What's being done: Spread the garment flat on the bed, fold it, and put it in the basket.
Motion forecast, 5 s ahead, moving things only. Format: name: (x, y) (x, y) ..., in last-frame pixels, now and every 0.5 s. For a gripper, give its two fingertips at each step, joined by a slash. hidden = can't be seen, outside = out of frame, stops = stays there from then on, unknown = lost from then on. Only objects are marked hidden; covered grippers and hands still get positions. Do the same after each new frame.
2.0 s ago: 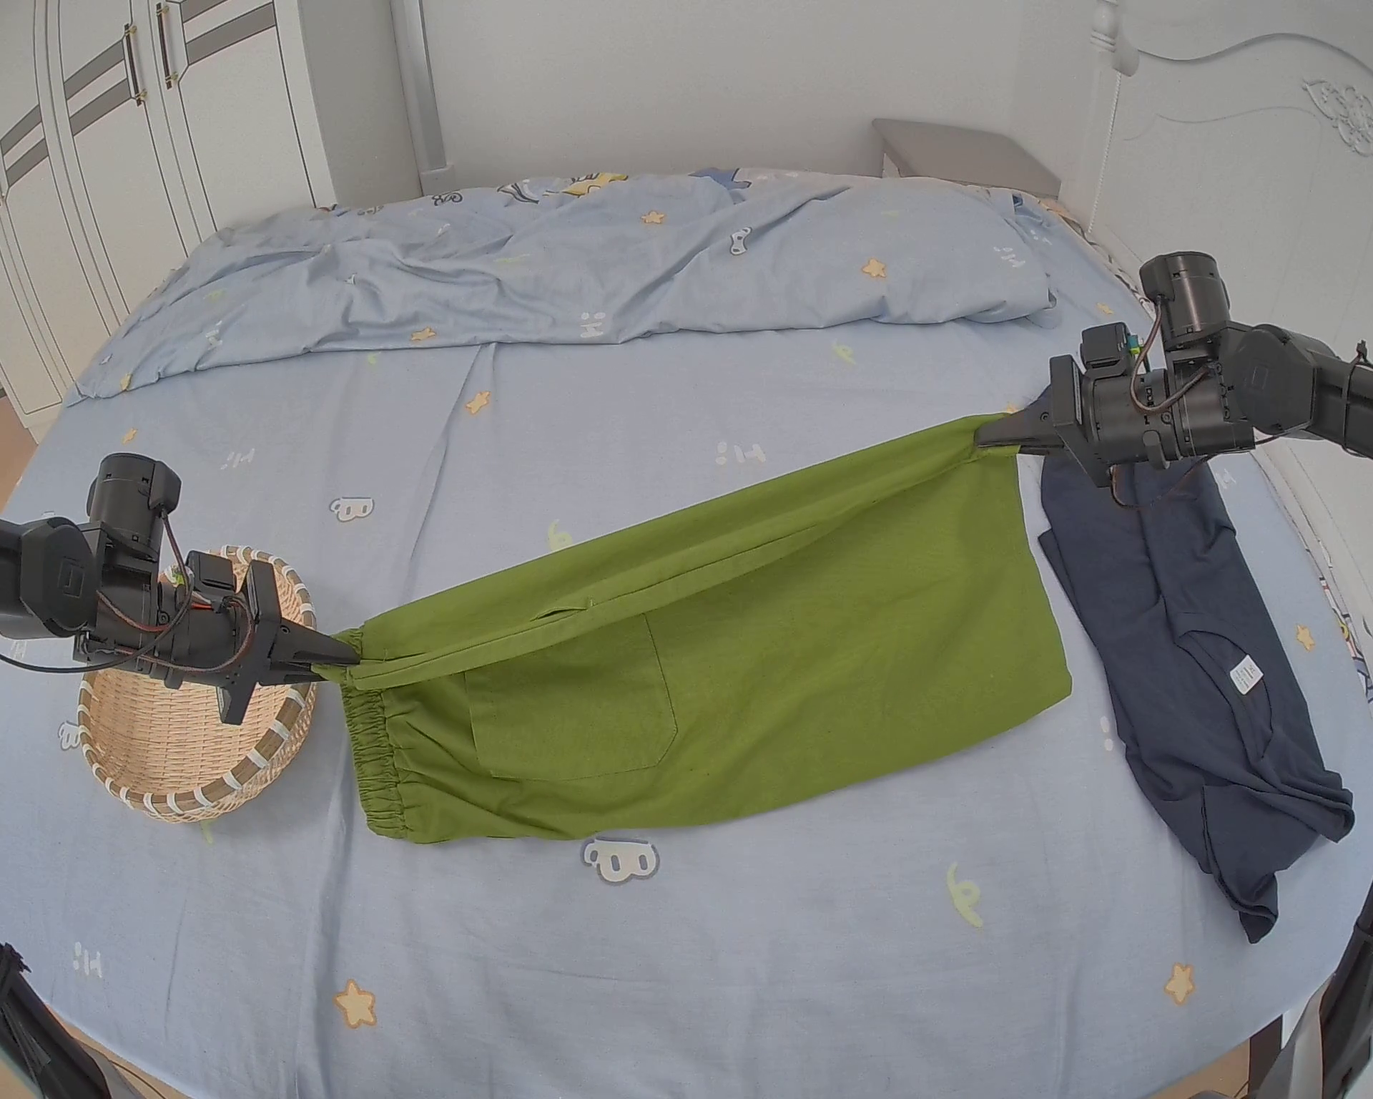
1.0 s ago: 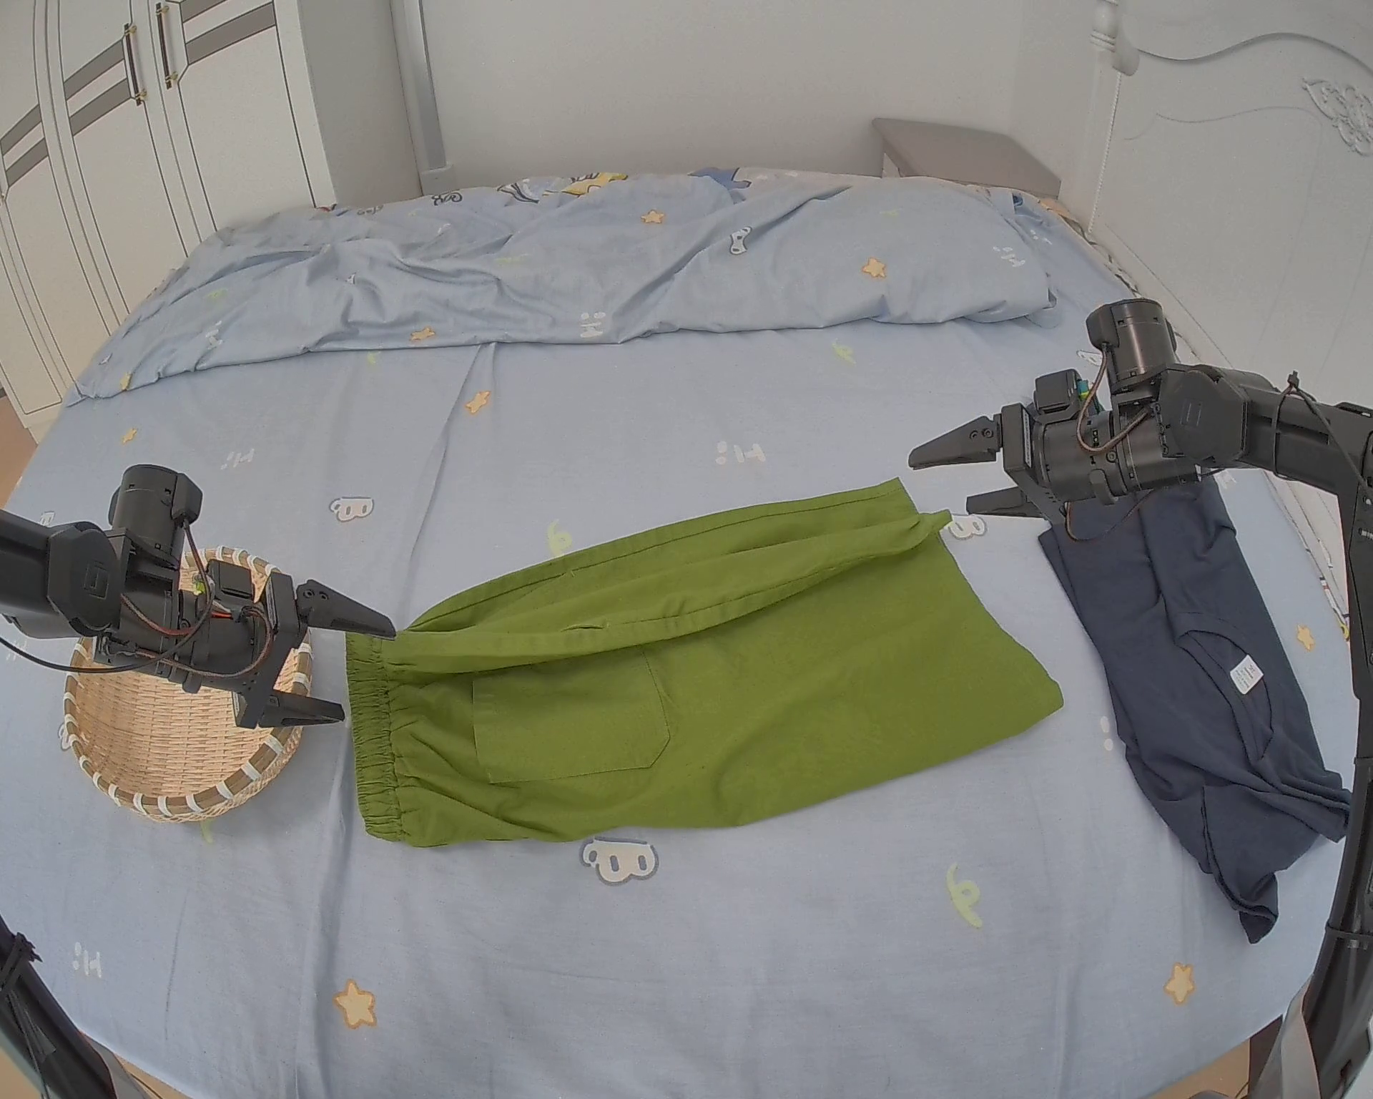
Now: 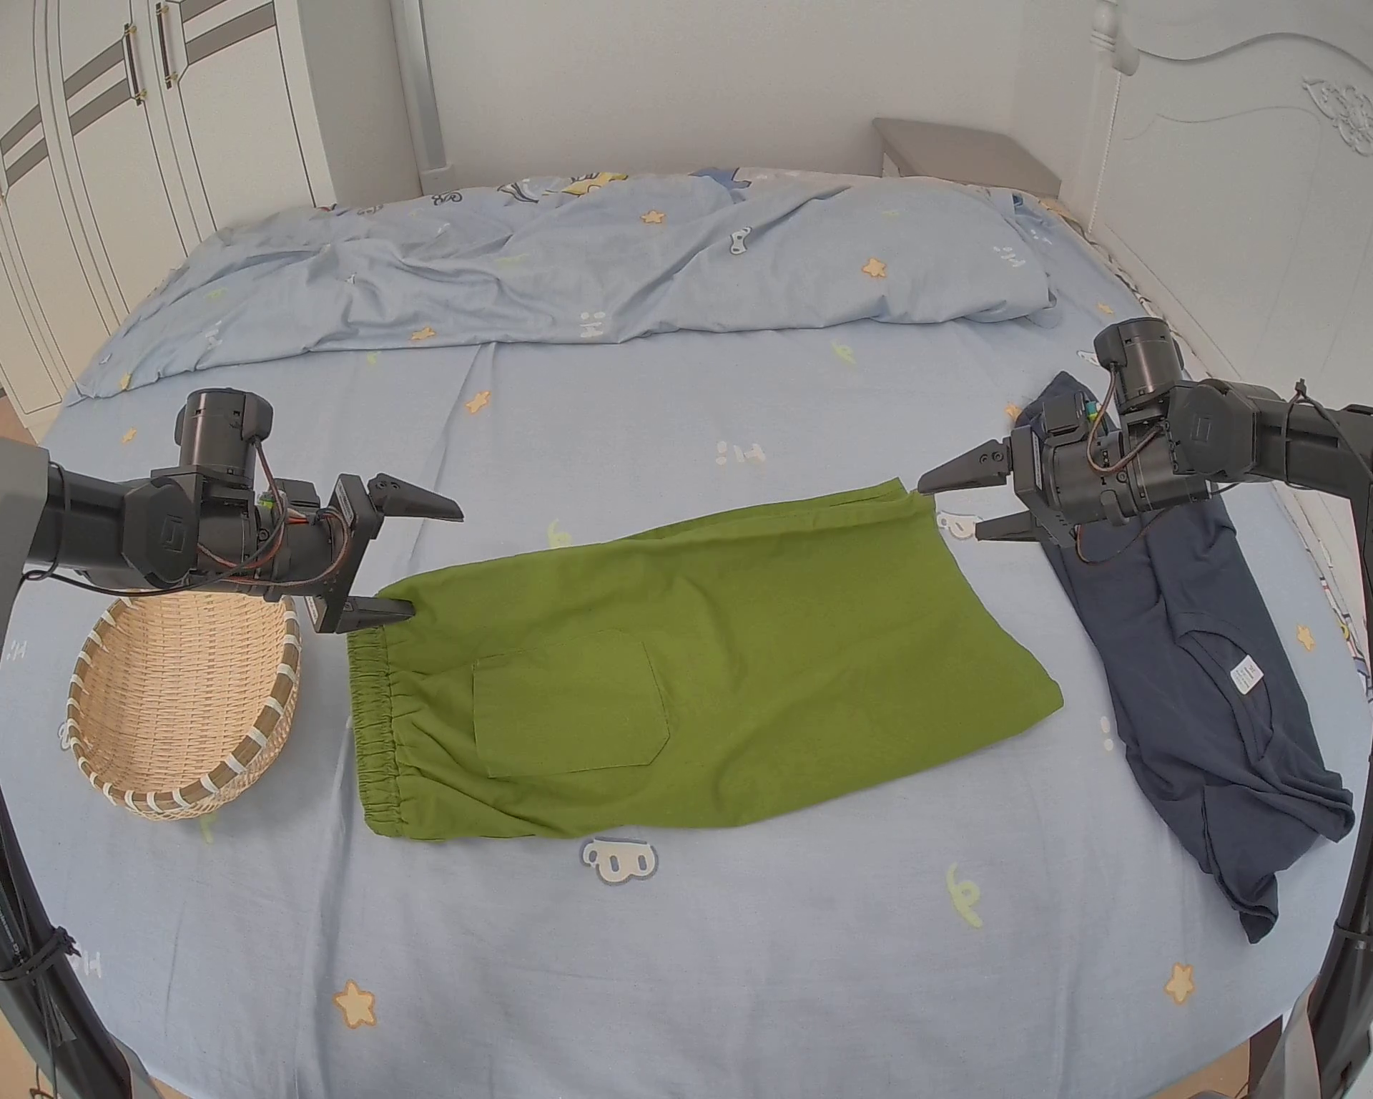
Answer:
robot's left gripper: (405, 601)/(449, 510) (404, 611)/(446, 521) (371, 746)/(413, 679) (344, 763)/(384, 711) (372, 770)/(420, 726) (389, 772)/(439, 730) (407, 761)/(435, 732) (413, 734)/(420, 725) (406, 716)/(412, 708) stops
robot's right gripper: (917, 491)/(971, 534) (905, 503)/(961, 545) (939, 553)/(993, 594) (971, 568)/(1022, 608) (970, 568)/(1021, 608) (967, 571)/(1017, 610) (968, 570)/(1018, 609) (971, 599)/(1024, 636) (966, 637)/(1020, 671) (940, 668)/(979, 697) (977, 668)/(981, 671)

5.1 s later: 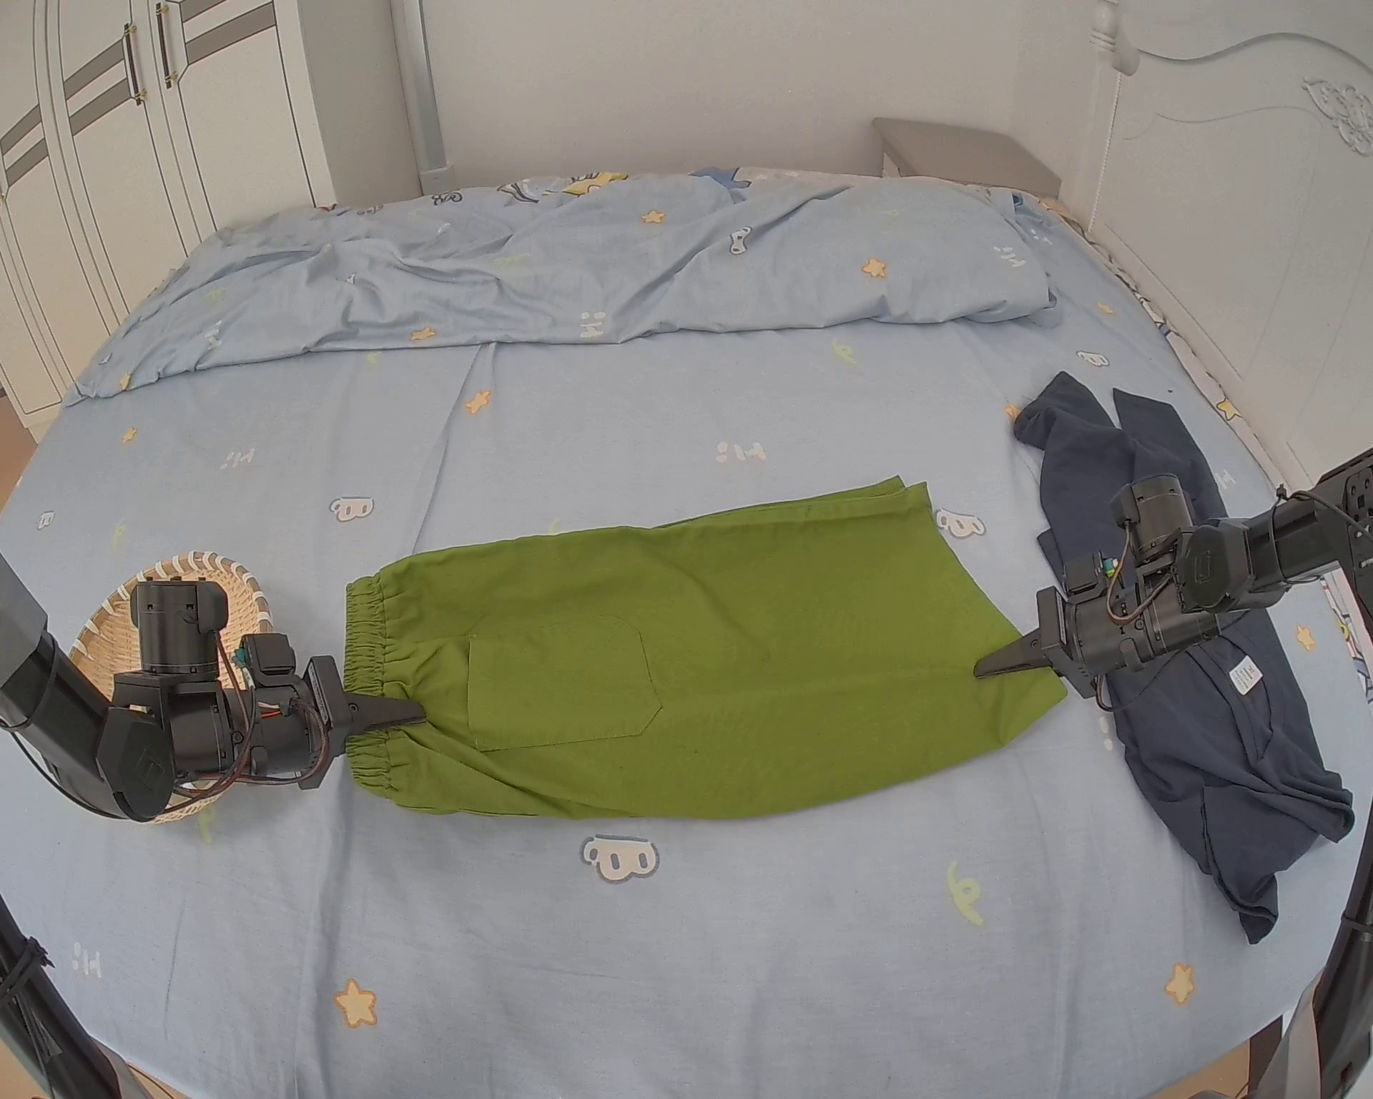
green shorts: (691, 659) (712, 715) (708, 869) (697, 914) (676, 919) (611, 910) (612, 902) (613, 895) (627, 893) (695, 914) (734, 919)
robot's left gripper: (404, 713)/(411, 704) (384, 745)/(391, 735) (352, 891)/(359, 886) (325, 935)/(332, 931) (318, 940)/(326, 935) (251, 884)/(261, 883) (183, 816)/(193, 816) (271, 843)/(282, 851) (475, 874)/(493, 888) (658, 974)/(679, 989) (798, 988)/(820, 1004)
robot's right gripper: (977, 671)/(982, 674) (1017, 716)/(1022, 719) (1040, 925)/(1044, 926) (1025, 985)/(1030, 984) (1007, 969)/(1053, 959) (1026, 766)/(1067, 784) (1015, 738)/(1057, 753) (1014, 741)/(1056, 756) (1000, 754)/(1048, 767) (991, 765)/(1041, 777) (992, 764)/(1042, 777)

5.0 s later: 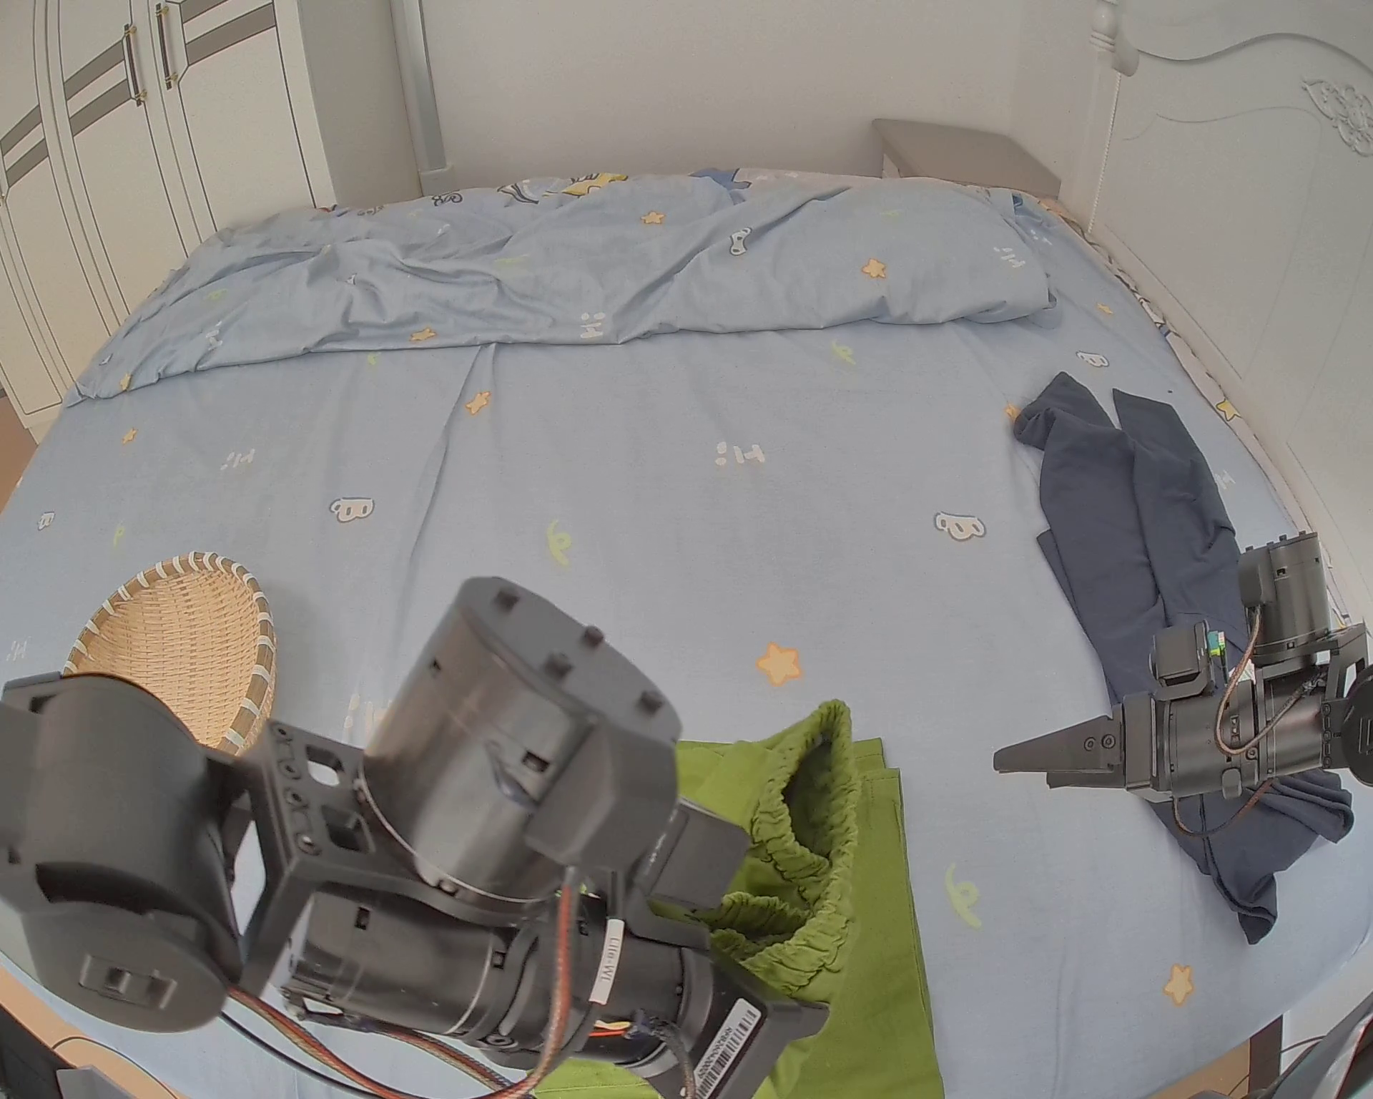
robot's left gripper: (798, 988)/(820, 1004) (797, 921)/(931, 1007) (710, 842)/(847, 888) (545, 799)/(654, 790) (491, 753)/(586, 727) (490, 754)/(586, 728) (488, 750)/(582, 724) (493, 761)/(588, 737) (494, 836)/(564, 821) (525, 918)/(593, 916) (590, 942)/(663, 933)
robot's right gripper: (992, 764)/(1042, 777) (989, 768)/(1040, 781) (978, 792)/(1029, 794) (907, 839)/(966, 786) (822, 908)/(887, 837) (856, 879)/(862, 872) (912, 863)/(919, 858) (947, 888)/(956, 883) (920, 862)/(984, 840) (1000, 724)/(1046, 724) (1019, 707)/(1061, 706)

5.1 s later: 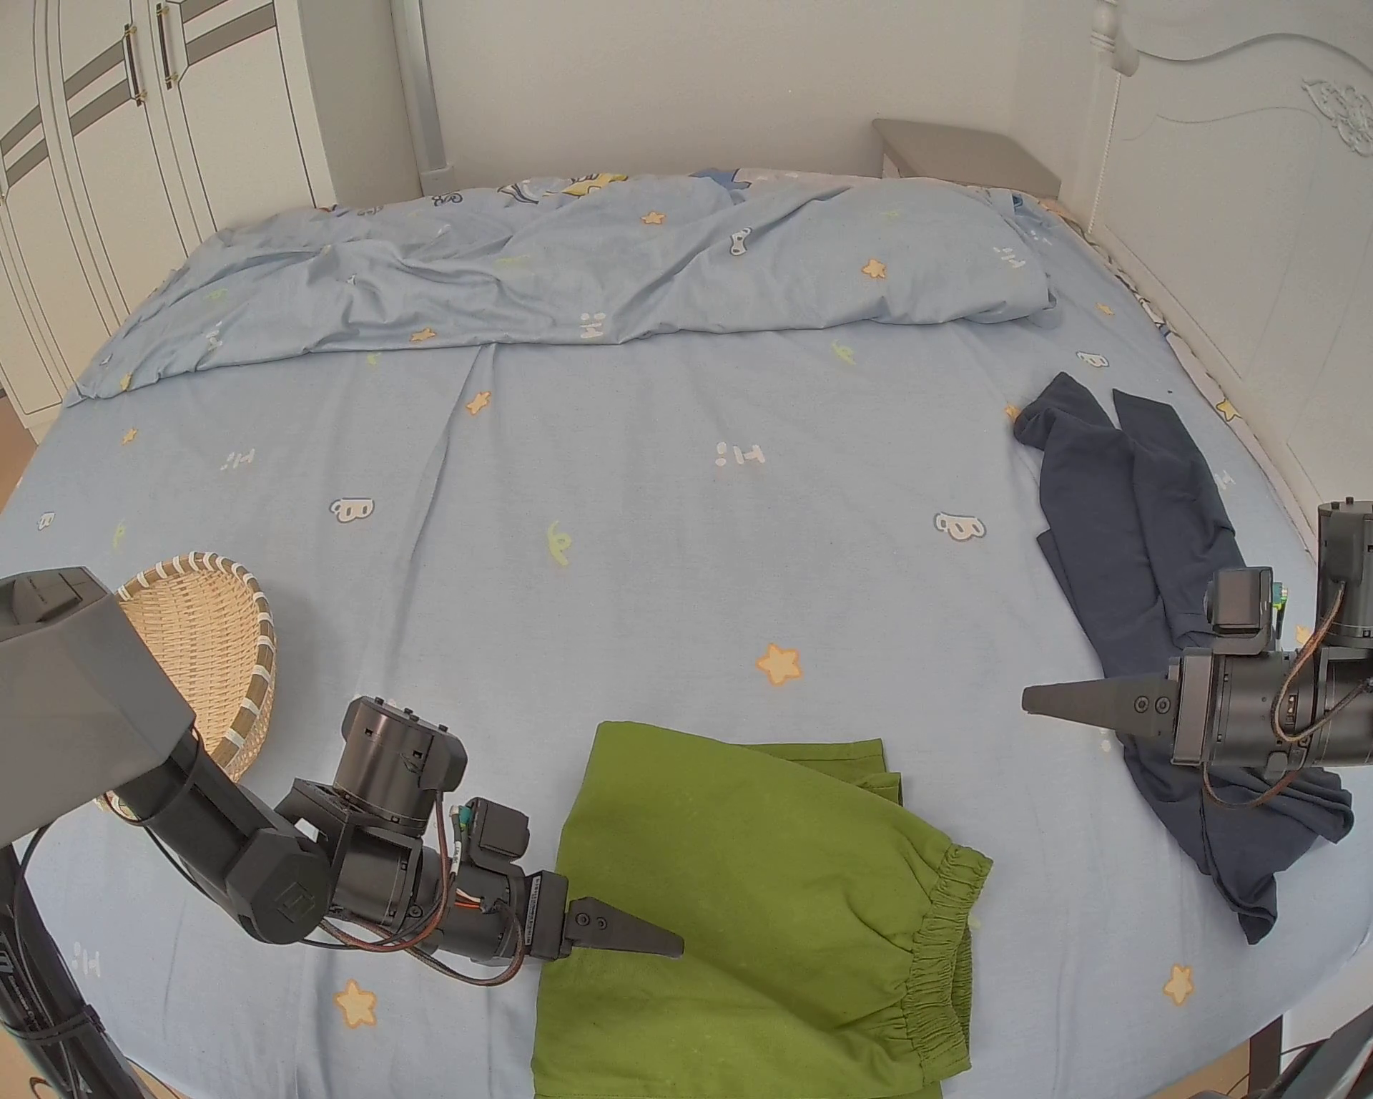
green shorts: (744, 921) (745, 920) (753, 917) (700, 872) (655, 826) (633, 796) (635, 801) (615, 804) (611, 684) (561, 615) (474, 628)
woven wicker basket: (167, 685) (167, 685) (167, 685) (167, 685) (179, 689) (227, 700) (307, 711) (343, 723) stops
robot's left gripper: (595, 948)/(670, 939) (635, 934)/(709, 912) (666, 933)/(673, 931) (627, 837)/(633, 832) (581, 797)/(586, 791) (575, 761)/(580, 755) (583, 774)/(589, 768) (589, 786)/(595, 783) (621, 588)/(628, 585) (478, 398)/(483, 392) (341, 413)/(345, 407)

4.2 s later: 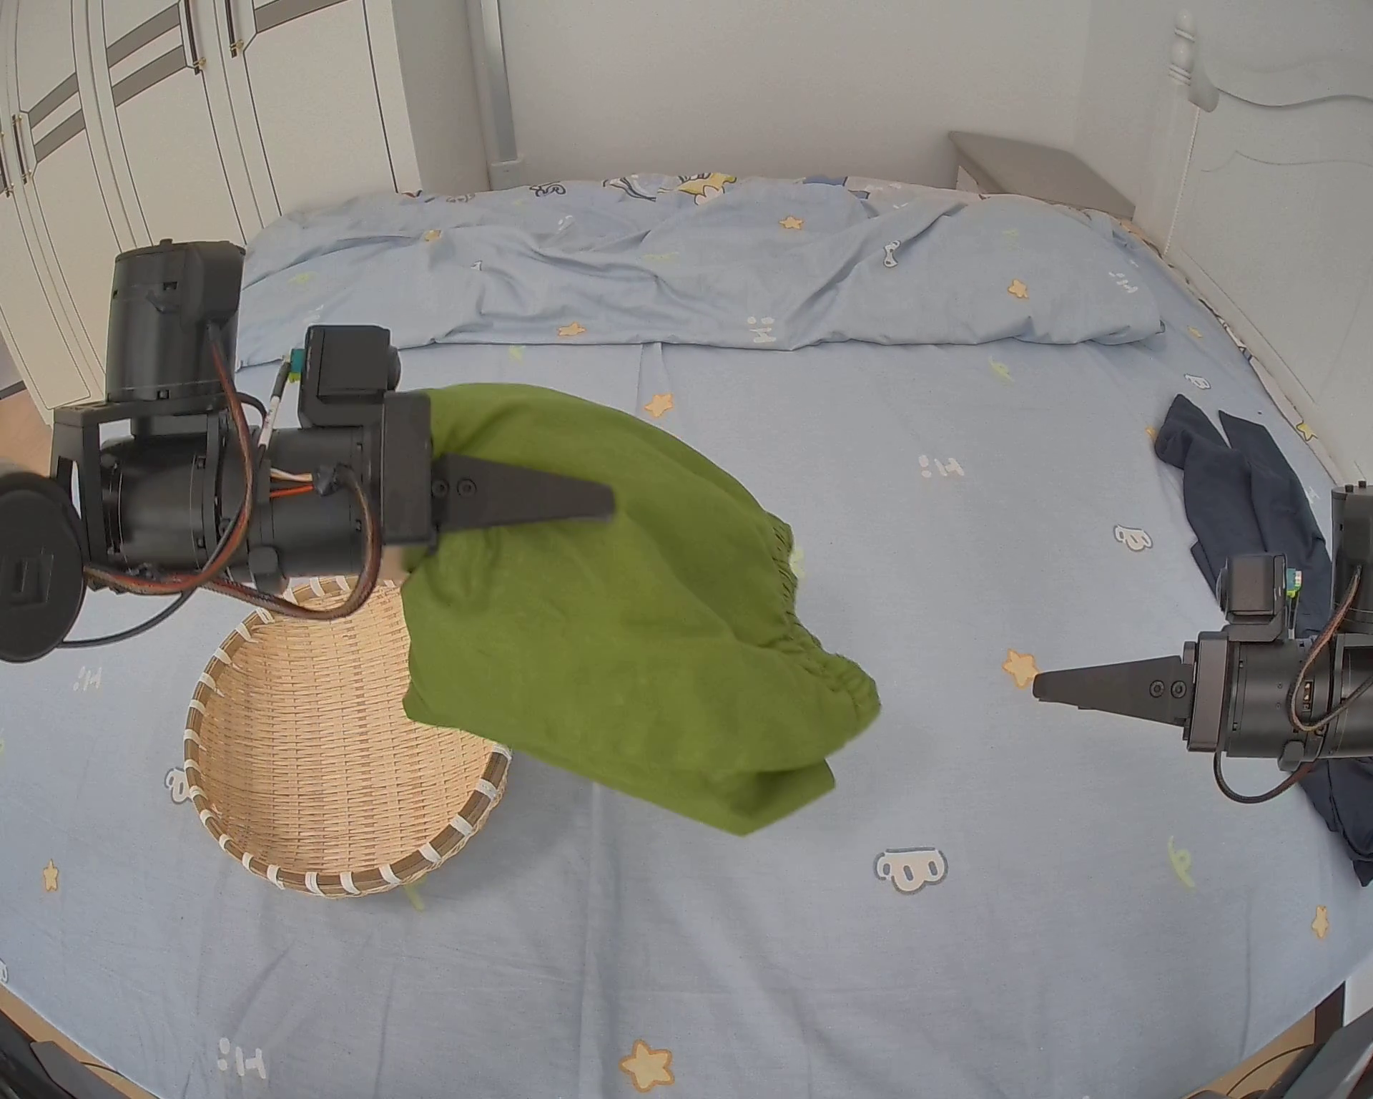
green shorts: (614, 607) (526, 620) (439, 633) (352, 646) (345, 674) (338, 685) (340, 689) stops
robot's left gripper: (591, 485)/(597, 481) (403, 383)/(407, 378) (318, 456)/(322, 451) (265, 568)/(269, 563) (250, 651)/(253, 645) (258, 706)/(262, 701) (266, 718)/(285, 697) (182, 704)/(246, 656) (155, 662)/(223, 612) (106, 804)/(160, 816) (79, 986)/(135, 1026)
robot's right gripper: (1031, 689)/(1072, 696) (1029, 693)/(1070, 698) (1029, 693)/(1069, 698) (1022, 708)/(1062, 708) (1018, 725)/(1057, 720) (1016, 729)/(1055, 723) (1012, 736)/(1051, 728) (1011, 735)/(1050, 727) (1025, 724)/(1062, 716) (1156, 851)/(1189, 780) (1238, 990)/(1283, 900)

